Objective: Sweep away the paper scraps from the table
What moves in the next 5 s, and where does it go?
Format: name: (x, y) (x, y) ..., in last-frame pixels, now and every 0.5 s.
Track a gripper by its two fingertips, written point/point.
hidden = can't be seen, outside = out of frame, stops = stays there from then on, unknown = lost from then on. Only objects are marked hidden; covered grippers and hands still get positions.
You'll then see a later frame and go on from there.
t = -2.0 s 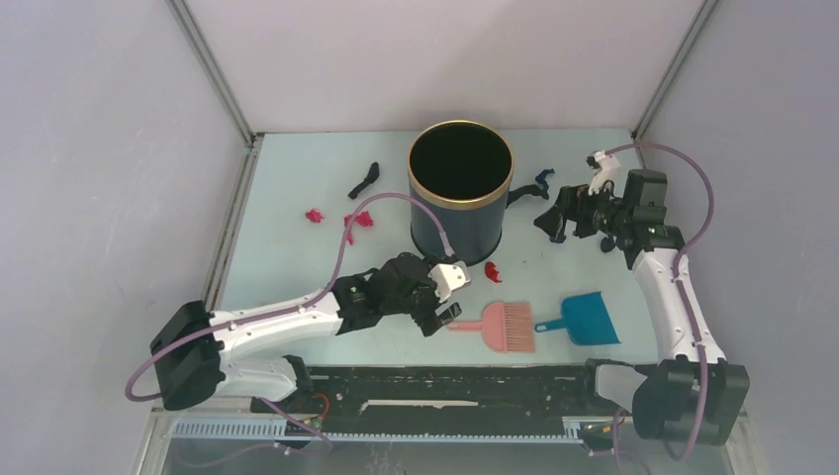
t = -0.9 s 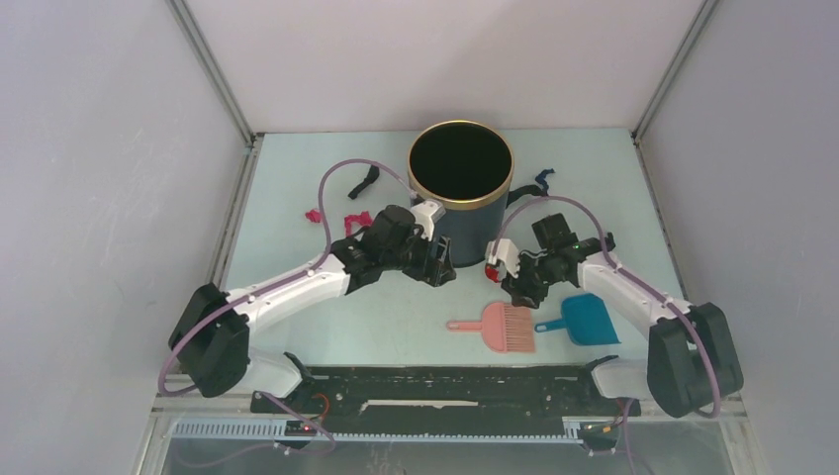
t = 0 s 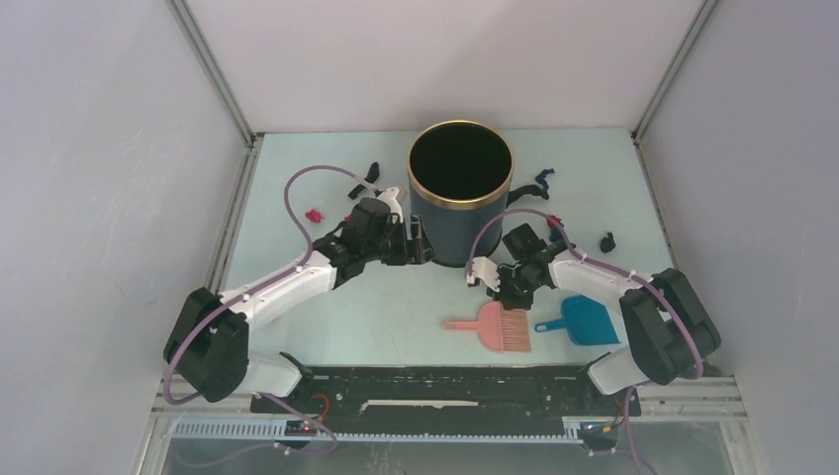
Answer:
pink hand brush: (497, 327) (492, 325) (490, 323) (490, 322) (485, 320) (487, 325) (496, 319) (505, 305) stops
robot's left gripper: (412, 254)/(436, 253) (437, 271)/(456, 270) (473, 311)/(482, 316) (468, 315)/(478, 321) (471, 326)/(471, 326) (470, 331)/(470, 331) (467, 308)/(470, 311) (463, 274)/(470, 280) (466, 288)/(468, 289) (466, 286)/(469, 288) (467, 280)/(469, 283)
robot's right gripper: (505, 307)/(505, 307) (498, 297)/(498, 297) (500, 300)/(500, 300) (504, 298)/(504, 298) (503, 307)/(505, 289) (496, 312)/(494, 288) (489, 299)/(489, 299) (502, 283)/(502, 283) (506, 276)/(506, 276) stops

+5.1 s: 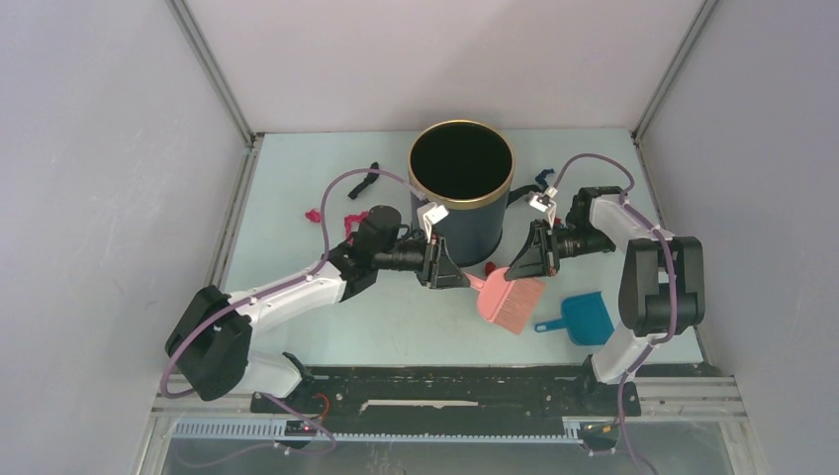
pink hand brush: (505, 298) (505, 298) (483, 294) (462, 287) (460, 287) (459, 287) (457, 284) (440, 268) (422, 258) (405, 263) (397, 269)
blue dustpan: (585, 320) (585, 320) (585, 320) (585, 320) (585, 320) (586, 318) (583, 311) (557, 327) (521, 336) (479, 332) (475, 329)
robot's left gripper: (466, 278)/(470, 283) (467, 280)/(468, 281) (456, 278)/(456, 279) (441, 275)/(442, 275) (440, 275)/(440, 276) (439, 275)/(440, 275) (437, 273)/(438, 273) (430, 266)/(431, 266) (395, 254)/(396, 254) (389, 257)/(390, 257) (380, 266)/(381, 267)
robot's right gripper: (505, 273)/(505, 273) (505, 274)/(505, 273) (552, 281)/(564, 266) (569, 306)/(579, 300) (559, 306)/(568, 302) (559, 307)/(562, 306) (555, 308)/(555, 308) (547, 337)/(547, 337) (515, 360)/(515, 360) (490, 354)/(481, 347) (506, 311)/(507, 276)

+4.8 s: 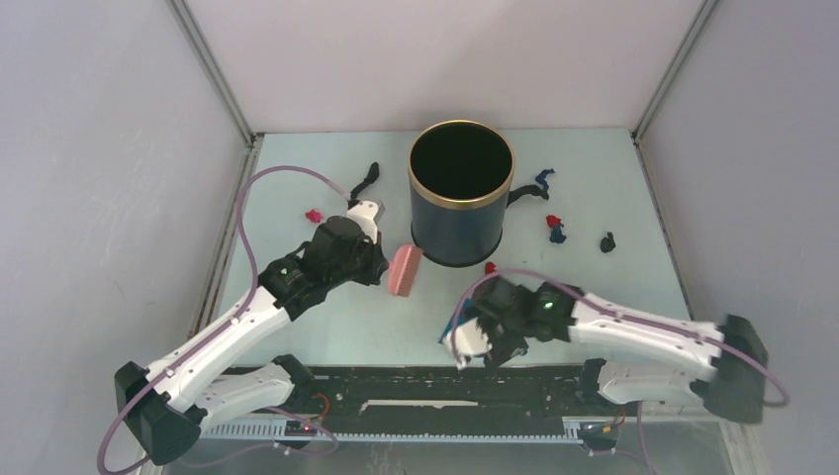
pink hand brush: (400, 269) (391, 270) (383, 271) (380, 270) (378, 270) (366, 263) hidden (354, 157) (360, 161) (357, 191) (350, 230)
blue dustpan: (475, 329) (475, 329) (475, 329) (475, 329) (475, 326) (473, 332) (471, 327) (465, 321) (427, 308) (416, 307) (418, 311)
long pink paper scrap: hidden hidden hidden (357, 224) (357, 224) (357, 224) (357, 224) (357, 224) (357, 224) (353, 233) (348, 244)
long black paper scrap: (366, 180) (366, 180) (366, 180) (366, 180) (366, 180) (366, 180) hidden (366, 180) (366, 180) (368, 199) (371, 226)
robot's left gripper: (385, 263)/(386, 263) (377, 262)/(377, 262) (371, 266)/(371, 266) (368, 265)/(369, 265) (367, 264)/(368, 265) (358, 259)/(358, 260) (336, 206)/(337, 207) (345, 142)/(346, 142) (345, 155)/(345, 154) (349, 182)/(349, 182) (333, 235)/(333, 234)
robot's right gripper: (499, 342)/(484, 312) (507, 311)/(522, 278) (520, 343)/(526, 318) (512, 362)/(512, 332) (516, 338)/(518, 328) (515, 347)/(516, 336) (514, 340)/(514, 335) (511, 337)/(512, 332) (461, 312)/(462, 308) (454, 326)/(456, 322) (458, 326)/(460, 322)

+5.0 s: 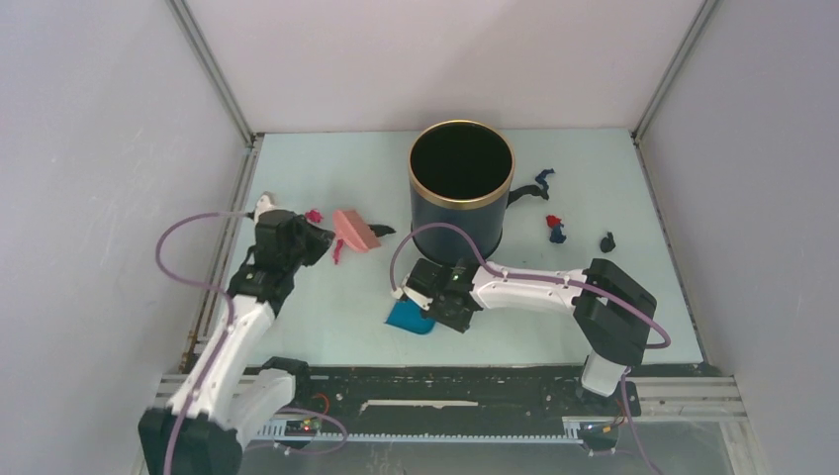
pink hand brush: (350, 231) (337, 214) (331, 205) (357, 231) (383, 256) (382, 269) (369, 279) (373, 262) (384, 254) (407, 264) (405, 277)
blue dustpan: (418, 311) (424, 309) (429, 307) (429, 305) (429, 304) (431, 304) (437, 306) (442, 304) (446, 301) stops
long pink paper scrap: (347, 244) (347, 244) (352, 248) (376, 272) (400, 295) (410, 306) (417, 306) (436, 306) (444, 303) stops
long black paper scrap: (371, 227) (371, 227) (374, 229) (392, 239) (410, 250) (418, 255) (418, 255) (417, 255) (418, 259) (434, 277) (437, 285)
robot's left gripper: (330, 234)/(331, 234) (314, 222)/(315, 222) (336, 183)/(337, 183) (359, 215)/(359, 215) (375, 262)/(375, 263) (362, 258)/(363, 258) (377, 279)/(377, 280) (383, 265)/(384, 265) (379, 224)/(379, 225) (413, 253)/(414, 254) (416, 278)/(417, 278)
robot's right gripper: (458, 326)/(460, 322) (467, 325)/(468, 321) (470, 322)/(472, 317) (471, 320)/(473, 316) (472, 318)/(474, 314) (473, 318)/(475, 314) (477, 322)/(479, 318) (483, 322)/(485, 318) (487, 317)/(488, 313) (490, 317)/(492, 313) (493, 318)/(495, 314)

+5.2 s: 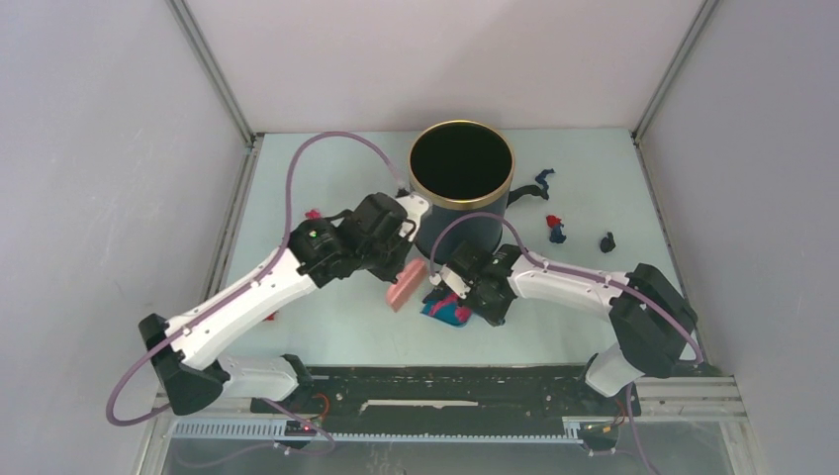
pink hand brush: (404, 282) hidden hidden (305, 298) (379, 293) (419, 292) (375, 287) (369, 302) (378, 310) (388, 313) (397, 315)
blue dustpan: (451, 304) (448, 308) (448, 313) (448, 315) (448, 318) (450, 328) (452, 341) (447, 341) stops
long pink paper scrap: (450, 307) (447, 311) (447, 314) (447, 315) (449, 319) (452, 332) (449, 344) (445, 344) stops
long black paper scrap: (438, 287) (424, 278) (423, 278) (423, 278) (423, 278) hidden hidden hidden (460, 281) stops
red paper scrap: (266, 312) (266, 312) (277, 315) (310, 315) (366, 319) (392, 329) (392, 329) (392, 329) (394, 330) (401, 334) (412, 340)
robot's left gripper: (401, 266)/(402, 267) (300, 257)/(301, 257) (273, 270)/(274, 270) (321, 277)/(322, 277) (393, 270)/(394, 270) (418, 273)/(419, 273) (364, 269)/(364, 269) (366, 289)/(367, 289) (374, 287)/(375, 287) (379, 291)/(379, 291) (382, 293)/(383, 293)
robot's right gripper: (494, 321)/(495, 316) (490, 324)/(492, 320) (488, 327)/(490, 323) (491, 329)/(492, 325) (491, 329)/(493, 325) (493, 339)/(494, 335) (497, 347)/(498, 342) (485, 348)/(486, 340) (486, 338)/(489, 308) (507, 365)/(505, 338) (494, 362)/(491, 344)

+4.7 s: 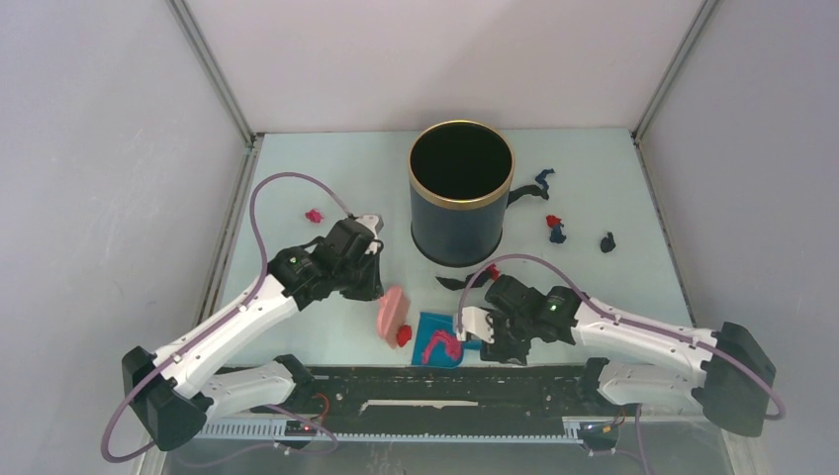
pink hand brush: (389, 314) (402, 316) (411, 314) (384, 269) hidden hidden (333, 234) (352, 256) (373, 265) (378, 257) (402, 271)
blue dustpan: (443, 341) (443, 345) (442, 343) (444, 333) (444, 329) (444, 331) (443, 332) (441, 334) (445, 329) (449, 313) (449, 307)
long pink paper scrap: (442, 345) (443, 349) (445, 346) (448, 336) (448, 333) (448, 334) (448, 335) (446, 335) (444, 331) (445, 316) (446, 311)
small pink paper scrap: (313, 215) (313, 215) (313, 215) hidden hidden (316, 217) (335, 230) (365, 258) (397, 275) (417, 281) (418, 283)
red paper scrap: (404, 335) (417, 344) (428, 344) (431, 336) (430, 333) (429, 335) (429, 336) (426, 336) (416, 338) (408, 340) (408, 340)
robot's left gripper: (381, 292)/(381, 292) (386, 295)/(386, 295) (400, 294)/(401, 294) (381, 260)/(382, 260) (320, 196)/(321, 197) (322, 187)/(323, 187) (344, 205)/(345, 205) (360, 245)/(361, 245) (381, 262)/(382, 262) (372, 235)/(373, 235) (398, 248)/(399, 249)
robot's right gripper: (501, 361)/(498, 337) (493, 357)/(492, 347) (490, 352)/(490, 347) (493, 343)/(493, 338) (495, 342)/(495, 338) (494, 344)/(495, 340) (491, 359)/(491, 331) (487, 360)/(486, 344) (487, 347)/(487, 342) (494, 328)/(495, 323) (494, 324)/(495, 319)

